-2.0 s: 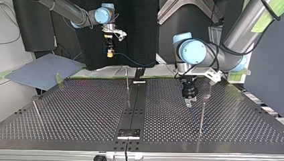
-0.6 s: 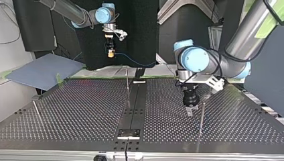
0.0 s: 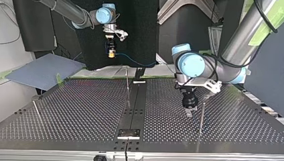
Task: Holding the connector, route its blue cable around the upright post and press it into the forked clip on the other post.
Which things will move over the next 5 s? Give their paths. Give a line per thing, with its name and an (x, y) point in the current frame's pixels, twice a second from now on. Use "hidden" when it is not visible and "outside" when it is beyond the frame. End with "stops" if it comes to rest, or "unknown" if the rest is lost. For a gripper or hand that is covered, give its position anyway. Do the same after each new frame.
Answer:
robot's left gripper: (193, 113) (189, 108) (188, 102) (184, 96) (184, 94) (182, 91) (182, 91) (180, 88) (179, 86) (176, 82) (172, 76)

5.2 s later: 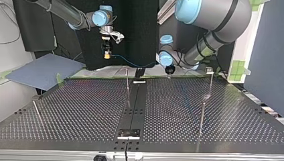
robot's left gripper: (171, 75) (168, 71) (164, 67) (158, 64) (155, 65) (152, 65) (150, 64) (150, 65) (149, 66) (148, 67) (146, 66)

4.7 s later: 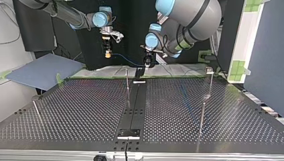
blue cable with connector: (163, 66) (165, 66) (167, 66) (168, 66) (170, 65) (172, 64) (172, 64) (171, 65) (170, 64) stops
robot's left gripper: (146, 67) (147, 66) (150, 63) (148, 62) (146, 62) (143, 63) (142, 63) (142, 64) (142, 64) (140, 63) (140, 63)
robot's right gripper: (109, 54) (111, 56) (113, 58) (117, 57) (121, 56) (121, 56) (121, 56) (121, 56) (118, 57) (117, 59) (115, 60)

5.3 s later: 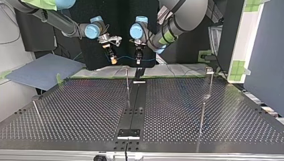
blue cable with connector: (166, 64) (166, 64) (164, 64) (162, 64) (161, 64) (161, 64) (160, 64) (159, 66) (158, 67) (156, 68) (156, 69)
robot's left gripper: (138, 63) (139, 63) (136, 63) (134, 63) (133, 64) (131, 66) (131, 66) (132, 68) (133, 70) (131, 72) (130, 74)
robot's right gripper: (115, 60) (113, 62) (111, 64) (109, 65) (108, 66) (109, 68) (108, 69) (108, 69) (105, 70) (105, 70) (104, 72)

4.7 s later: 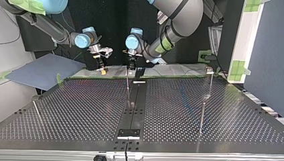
robot's left gripper: (130, 73) (130, 74) (131, 75) (131, 75) (133, 74) (137, 72) (138, 69) (134, 65) (133, 65) stops

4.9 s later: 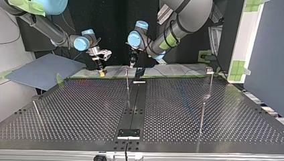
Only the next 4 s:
robot's left gripper: (131, 65) (132, 64) (128, 61) (131, 55) (135, 53) (141, 50) (148, 43) (154, 35) (160, 27)
robot's right gripper: (103, 73) (104, 73) (104, 72) (102, 73) (100, 73) (94, 75) (95, 75) stops

